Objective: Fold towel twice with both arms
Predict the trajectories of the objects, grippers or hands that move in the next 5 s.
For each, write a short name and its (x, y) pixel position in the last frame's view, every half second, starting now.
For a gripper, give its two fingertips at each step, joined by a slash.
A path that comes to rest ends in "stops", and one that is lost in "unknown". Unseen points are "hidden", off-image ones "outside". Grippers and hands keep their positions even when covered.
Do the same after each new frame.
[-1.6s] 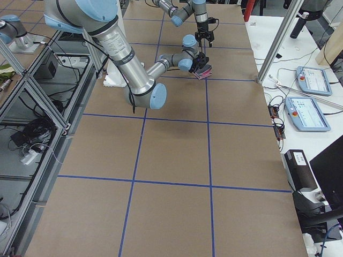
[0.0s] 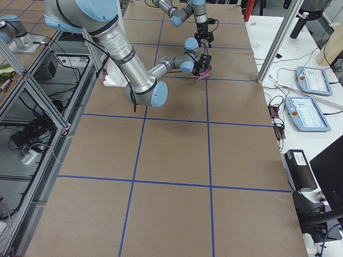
robot's right gripper: (201, 68)/(199, 75) (202, 68)/(200, 75) (202, 70)/(199, 76) (201, 71)/(199, 77) (201, 71)/(199, 76) (200, 74)/(199, 74) (201, 73)/(200, 73) (200, 75)/(200, 75) (200, 77)/(200, 77) (202, 78)/(202, 78) (203, 80)/(203, 80)

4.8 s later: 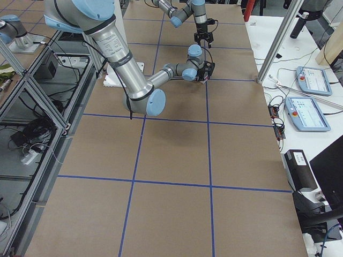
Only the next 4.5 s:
robot's left gripper: (200, 48)/(209, 48) (200, 48)/(209, 48) (200, 47)/(209, 47) (199, 36)/(206, 37) (192, 15)/(193, 20) outside/(188, 4) outside/(186, 0) stops
robot's right gripper: (203, 79)/(203, 80) (205, 80)/(205, 80) (207, 75)/(204, 81) (212, 78)/(207, 89) (213, 111)/(213, 124) (208, 141)/(210, 157) (207, 147)/(210, 164) (205, 149)/(210, 166) (204, 149)/(208, 166) (201, 148)/(205, 164)

